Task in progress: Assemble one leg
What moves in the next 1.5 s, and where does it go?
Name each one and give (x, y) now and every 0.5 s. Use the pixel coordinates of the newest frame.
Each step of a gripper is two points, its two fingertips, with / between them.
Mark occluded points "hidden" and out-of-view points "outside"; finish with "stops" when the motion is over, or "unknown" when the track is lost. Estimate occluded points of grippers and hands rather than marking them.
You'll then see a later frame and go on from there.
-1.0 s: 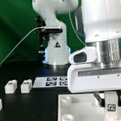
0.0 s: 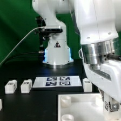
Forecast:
gripper: (107, 103)/(114, 107) (110, 102)/(111, 107) (111, 102)/(109, 107) (111, 100)/(108, 110)

